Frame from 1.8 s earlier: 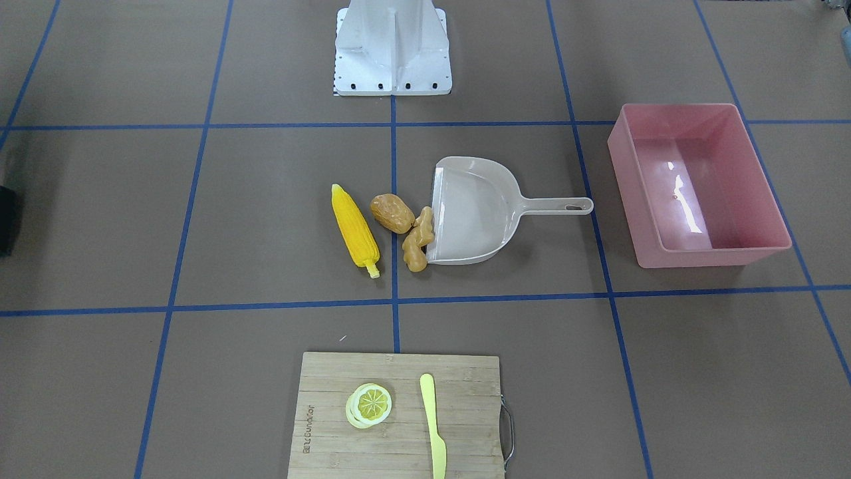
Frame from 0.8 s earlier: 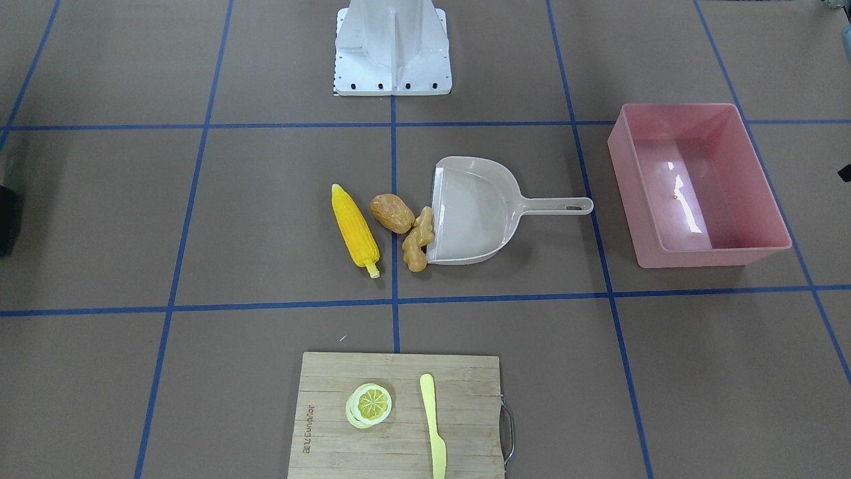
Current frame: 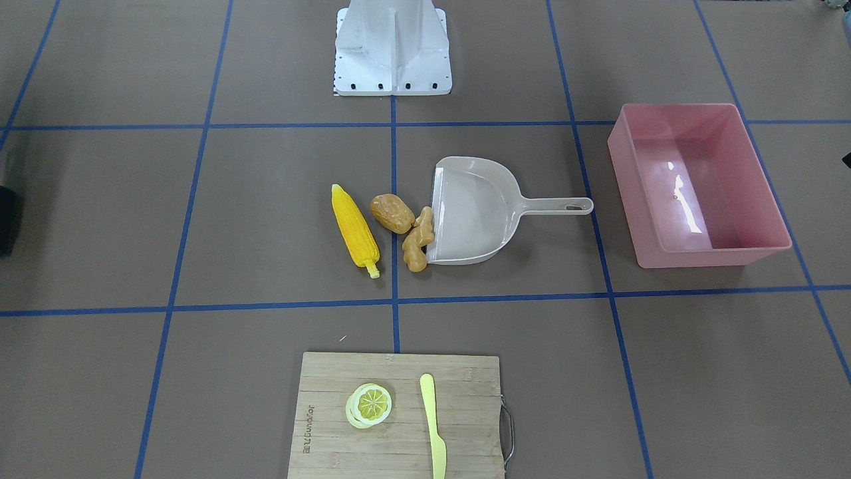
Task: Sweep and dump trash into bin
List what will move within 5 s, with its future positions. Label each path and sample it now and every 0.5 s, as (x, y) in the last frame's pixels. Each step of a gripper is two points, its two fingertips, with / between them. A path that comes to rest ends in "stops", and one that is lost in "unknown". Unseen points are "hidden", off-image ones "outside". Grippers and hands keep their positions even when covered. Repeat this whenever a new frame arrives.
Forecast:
robot's left gripper: outside/(845, 153) outside/(848, 146) outside/(849, 145) outside/(849, 148) outside/(824, 147) (823, 157)/(779, 148) (743, 182)/(698, 160) (682, 180)/(641, 150) (650, 184)/(616, 145) (616, 193)/(587, 152) (603, 215)/(579, 174)
robot's right gripper: outside outside outside outside outside outside outside outside (17, 164)/outside (32, 158)/outside (34, 151)/outside

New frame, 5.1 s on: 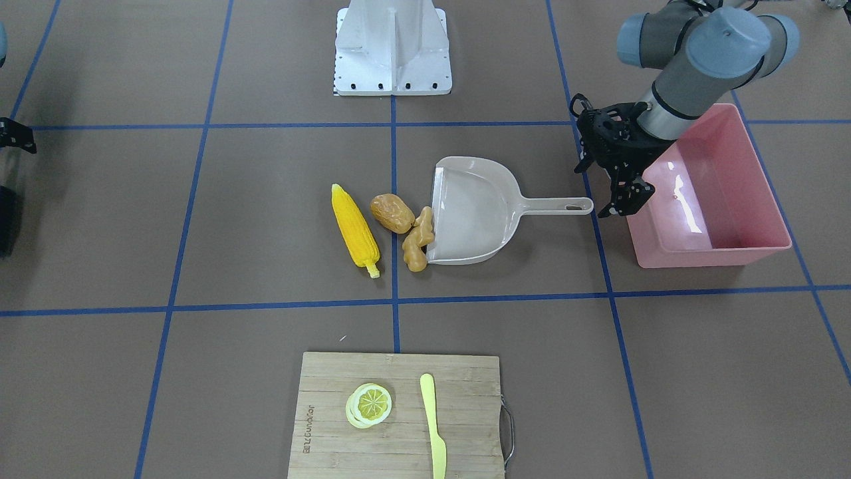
white brush with black bristles: (1, 213) (1, 213) (1, 213) (1, 213) (1, 213) (1, 213) (0, 213) (4, 227) (13, 246) (73, 258) (118, 258)
robot's left gripper: (600, 218)/(577, 177) (575, 229)/(561, 190) (576, 229)/(564, 191) (575, 237)/(563, 199) (571, 236)/(560, 198) (565, 229)/(556, 190) (562, 229)/(553, 190) (561, 230)/(553, 191) (562, 231)/(553, 191) (565, 231)/(555, 191) (572, 229)/(563, 190)
robot's right gripper: (34, 150)/outside (27, 141)/outside (21, 138)/outside (8, 150)/outside (10, 163)/outside (5, 163)/outside outside (1, 174)/outside (24, 202)/(8, 207) (83, 218)/(68, 224) (129, 216)/(115, 219)

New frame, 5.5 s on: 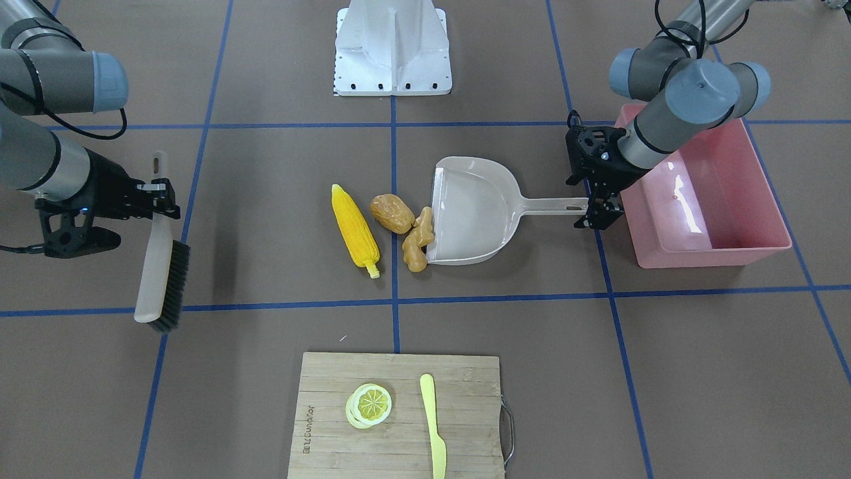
yellow corn cob: (355, 230) (355, 230) (355, 230) (355, 230) (355, 230) (355, 230) (356, 230) (358, 229) (362, 229) (381, 229) (399, 228)
brown potato: (392, 213) (392, 213) (392, 213) (392, 213) (392, 213) (392, 213) (392, 213) (392, 213) (393, 212) (406, 203) (420, 194)
white brush with black bristles: (161, 258) (218, 244) (275, 230) (289, 217) (298, 212) (310, 210) (321, 209) (330, 210) (339, 212) (358, 215) (375, 216)
robot's right gripper: (203, 214)/(189, 216) (265, 202)/(252, 205) (298, 192)/(286, 193) (303, 184)/(290, 184) (314, 171)/(301, 171) (323, 169)/(311, 169) (330, 174)/(318, 174) (335, 172)/(322, 173) (344, 178)/(332, 179) (368, 188)/(356, 189) (388, 189)/(376, 190)

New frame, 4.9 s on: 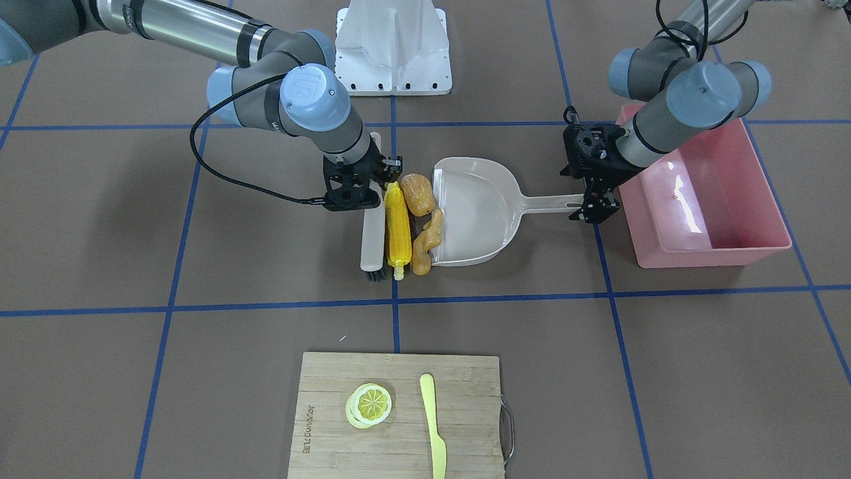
yellow corn cob: (398, 229) (410, 223) (422, 218) (427, 216) (432, 216) (438, 215) (451, 213) (461, 211) (461, 211) (461, 210) (460, 218)
brown potato: (418, 194) (433, 191) (449, 187) (455, 186) (460, 186) (465, 186) (480, 187) (492, 187) stops
tan ginger root: (427, 242) (444, 245) (461, 248) (468, 249) (473, 249) (479, 247) (484, 242) (488, 238) stops
white brush with black bristles: (374, 217) (385, 211) (396, 206) (403, 204) (409, 203) (416, 199) (427, 193) (433, 187) (417, 184) (400, 182) (369, 189)
robot's left gripper: (570, 220)/(560, 179) (570, 219)/(560, 178) (570, 220)/(561, 179) (570, 220)/(561, 180) (568, 219)/(558, 180) (566, 220)/(557, 182) (566, 222)/(556, 183) (565, 221)/(556, 185) (562, 217)/(555, 190) stops
robot's right gripper: (386, 189)/(374, 190) (395, 188)/(383, 189) (407, 178)/(395, 179) (422, 173)/(410, 174) (421, 176)/(410, 178) (430, 173)/(418, 174) (448, 163)/(437, 166) (451, 160)/(440, 162) (444, 157)/(433, 159) (420, 149)/(409, 150) (389, 159)/(378, 159)

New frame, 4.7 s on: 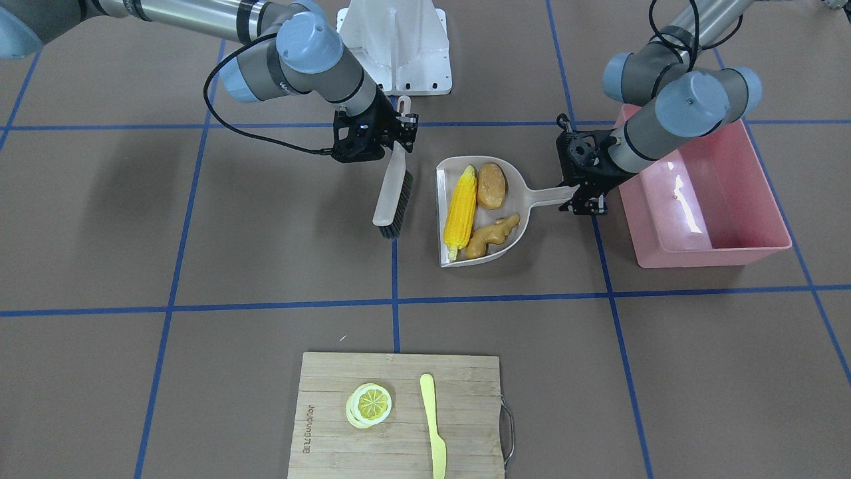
yellow corn cob: (461, 210) (459, 221) (456, 226) (452, 224) (448, 221) (441, 211) (432, 199) (441, 187) (545, 186) (650, 185) (740, 182)
brown potato: (491, 185) (489, 188) (487, 190) (484, 188) (481, 186) (475, 177) (466, 163) (473, 151) (561, 146) (649, 141) (725, 135)
tan ginger root: (491, 236) (491, 236) (489, 236) (485, 234) (482, 232) (475, 224) (467, 211) (476, 200) (577, 194) (678, 188) (765, 182)
white dustpan: (495, 208) (494, 209) (492, 209) (489, 207) (485, 204) (478, 195) (469, 181) (476, 169) (567, 167) (658, 165) (736, 162)
white brush with black bristles: (395, 181) (358, 193) (312, 199) (253, 194) (193, 189) (154, 194) (129, 203) (109, 212) (117, 217) (126, 222) (133, 226)
robot's left gripper: (559, 214)/(554, 193) (558, 211)/(555, 196) (557, 210)/(553, 194) (555, 210)/(551, 195) (551, 209)/(548, 194) (544, 205)/(541, 190) (532, 194)/(529, 178) (535, 180)/(531, 164) (619, 178)/(611, 162) (722, 155)/(710, 140) (794, 126)/(778, 114)
robot's right gripper: (412, 152)/(401, 153) (378, 162)/(366, 162) (328, 169)/(316, 168) (265, 154)/(251, 152) (209, 151)/(194, 150) (165, 150)/(150, 149) (129, 157)/(114, 157) (128, 179)/(114, 180) (131, 180)/(117, 180) (148, 185)/(135, 185) (153, 193)/(140, 194)

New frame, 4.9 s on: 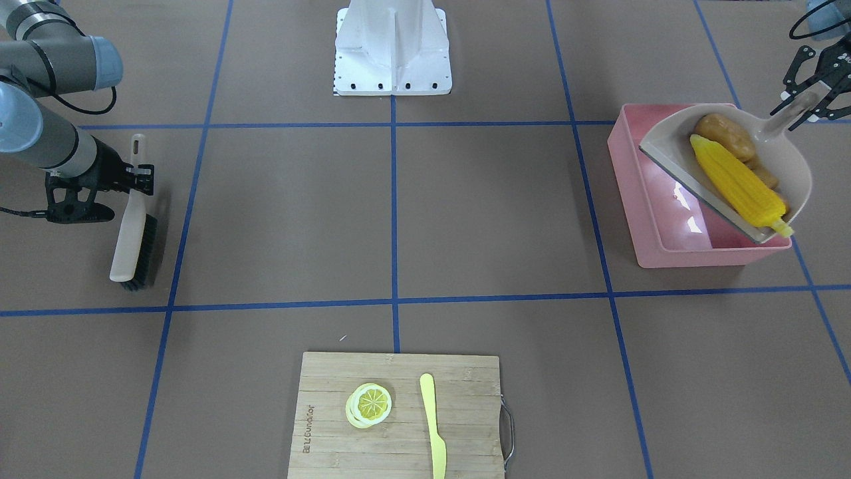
yellow corn cob: (739, 184) (742, 173) (744, 162) (746, 152) (738, 152) (727, 154) (684, 174) (648, 191) stops
brown potato: (725, 137) (730, 126) (734, 116) (739, 105) (739, 102) (737, 102) (701, 125) (672, 146) (673, 148) hidden hidden
tan ginger root: (765, 184) (767, 171) (770, 158) (773, 145) (771, 143) (768, 142) (748, 149) (724, 159) (675, 179) hidden hidden
white dustpan: (735, 164) (739, 152) (743, 141) (747, 129) (748, 126) (749, 124) (748, 121) (747, 118) (747, 114) (728, 123) (703, 136)
robot's left gripper: (788, 128)/(773, 116) (800, 115)/(784, 104) (793, 90)/(778, 79) (795, 84)/(781, 73) (799, 74)/(785, 64) (804, 69)/(789, 59) (803, 65)/(788, 55) (807, 61)/(792, 51) (810, 56)/(795, 46) (822, 61)/(805, 50) (786, 102)/(771, 88)
robot's right gripper: (153, 192)/(140, 193) (155, 193)/(142, 194) (161, 197)/(143, 198) (169, 197)/(135, 199) (165, 197)/(118, 200) (97, 218)/(42, 218) outside outside outside outside outside

